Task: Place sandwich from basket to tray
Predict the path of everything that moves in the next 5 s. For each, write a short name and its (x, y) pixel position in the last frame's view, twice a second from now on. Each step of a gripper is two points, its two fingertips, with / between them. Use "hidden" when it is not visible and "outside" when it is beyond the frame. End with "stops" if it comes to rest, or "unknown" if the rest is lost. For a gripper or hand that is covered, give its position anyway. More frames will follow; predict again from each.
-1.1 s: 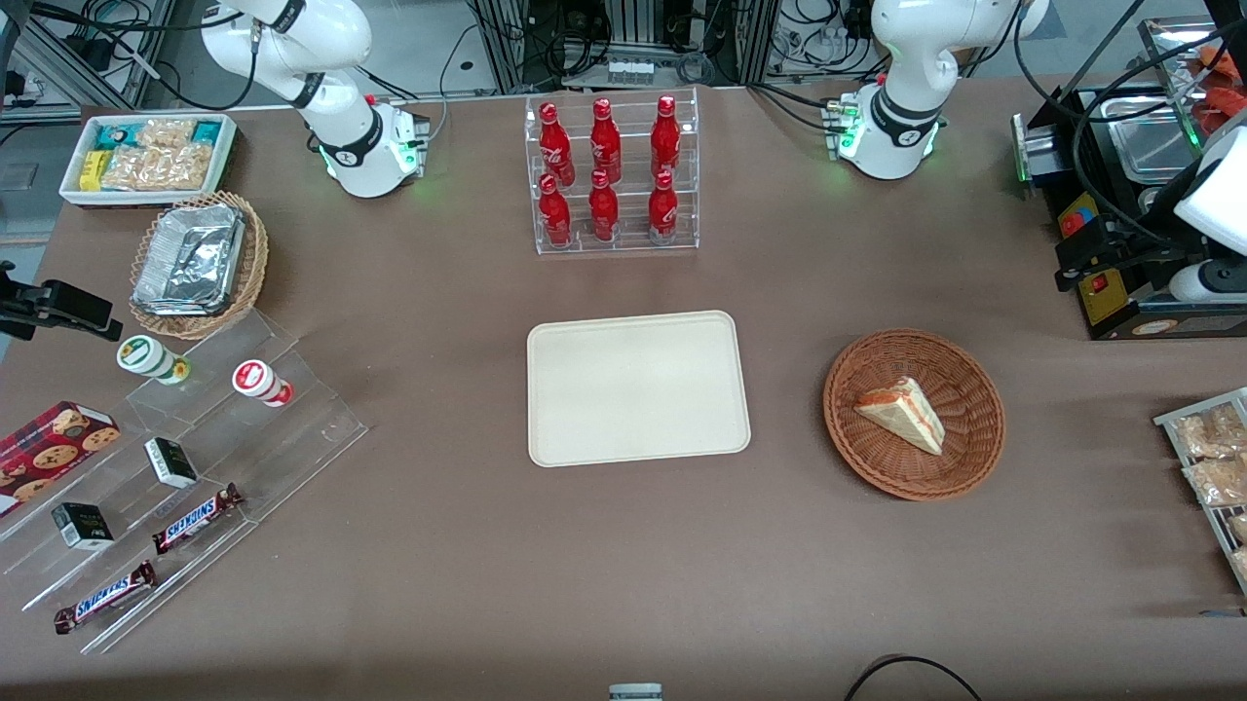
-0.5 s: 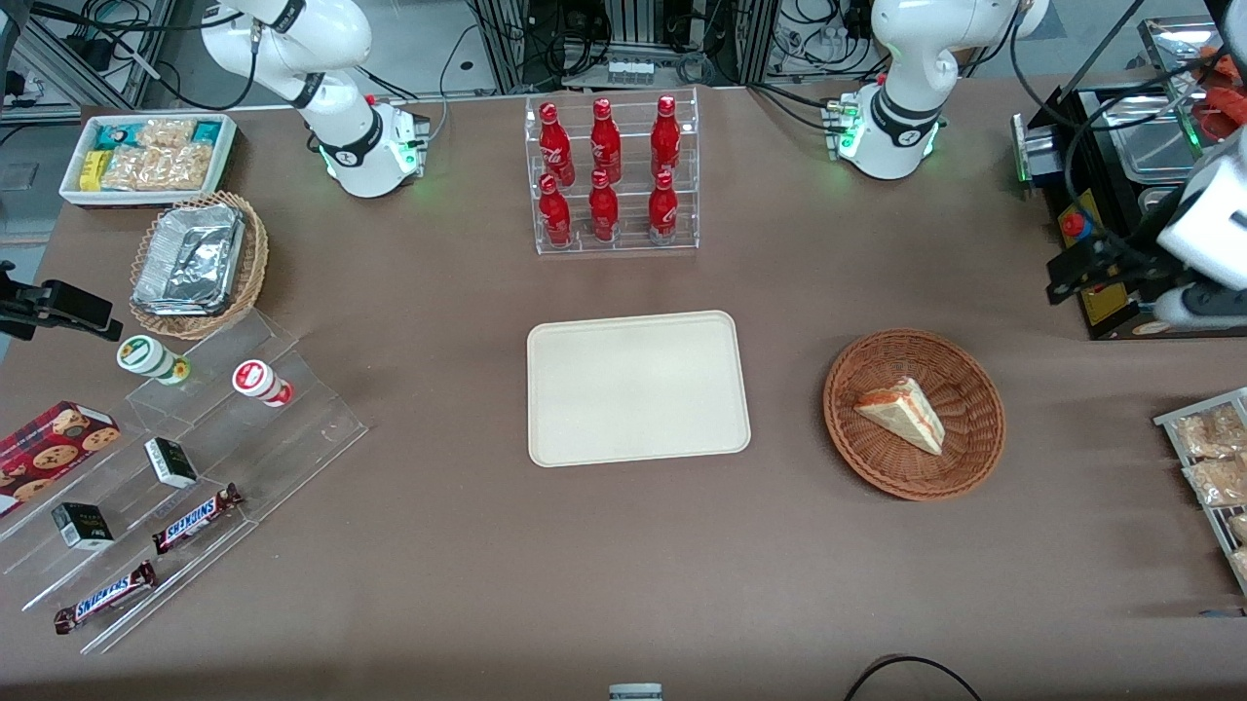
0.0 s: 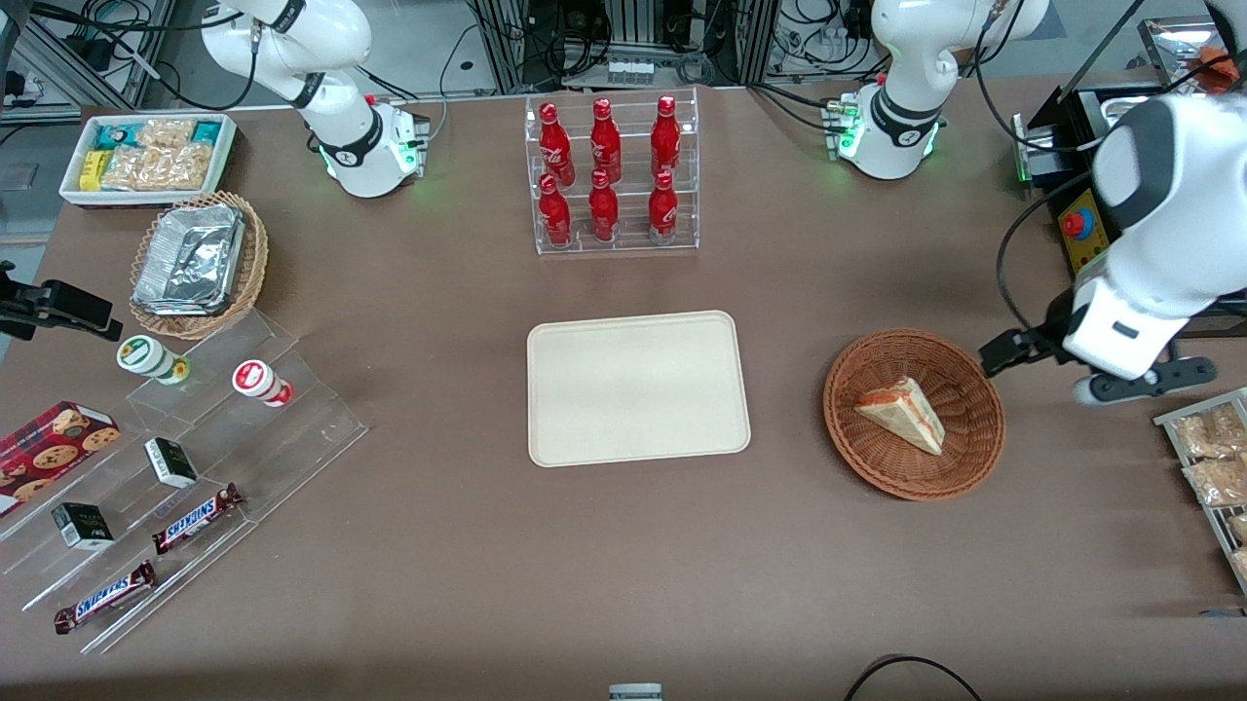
triangular sandwich: (902, 413) (902, 413) (902, 413) (902, 413) (901, 419) (891, 406) (815, 391) (693, 390) (637, 388) stops
gripper: (988, 371)/(1053, 358) (928, 411)/(966, 378) (912, 417)/(937, 379) (897, 427)/(917, 390) (894, 425)/(904, 406) (905, 398)/(912, 389) (789, 367)/(800, 362) (658, 364)/(669, 363) (629, 369)/(639, 369) (617, 369)/(632, 369) (602, 365)/(651, 366)

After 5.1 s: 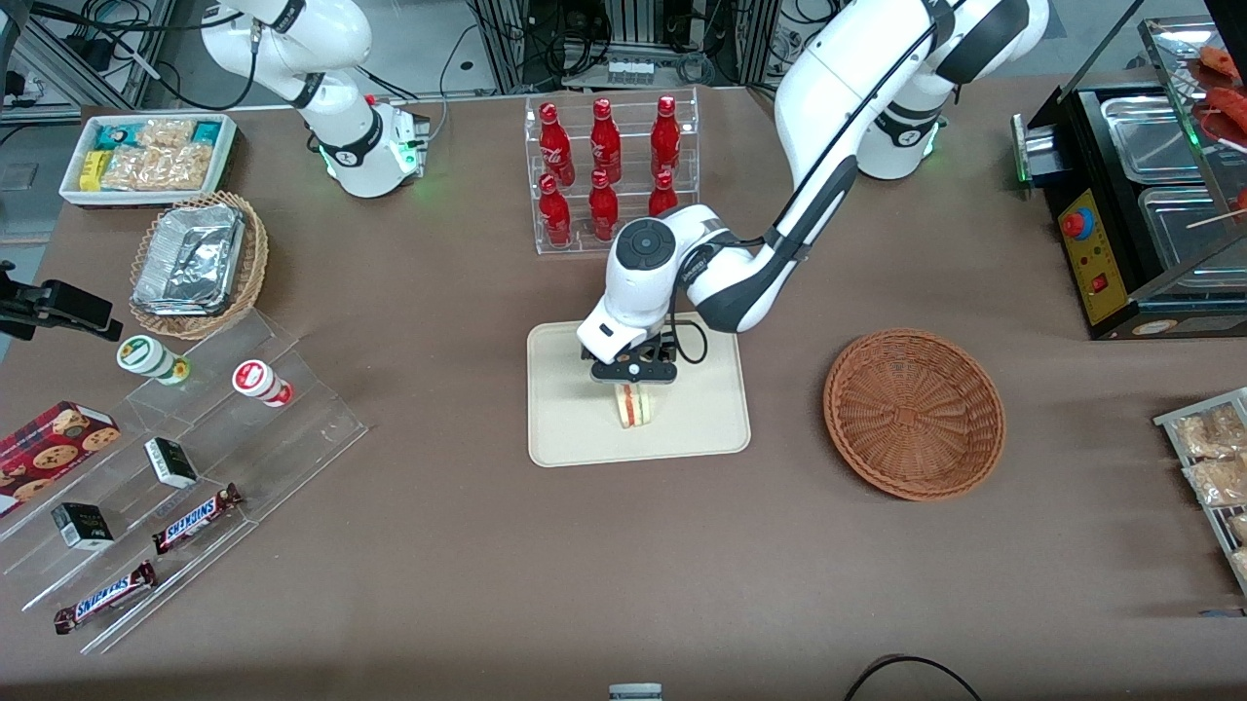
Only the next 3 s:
gripper: (600, 366)/(651, 366) (616, 355)/(672, 352) (749, 334)/(816, 313) (922, 297)/(1000, 287) (1037, 272)/(1121, 265) (1068, 288)/(1153, 288) (1073, 305)/(1158, 306)

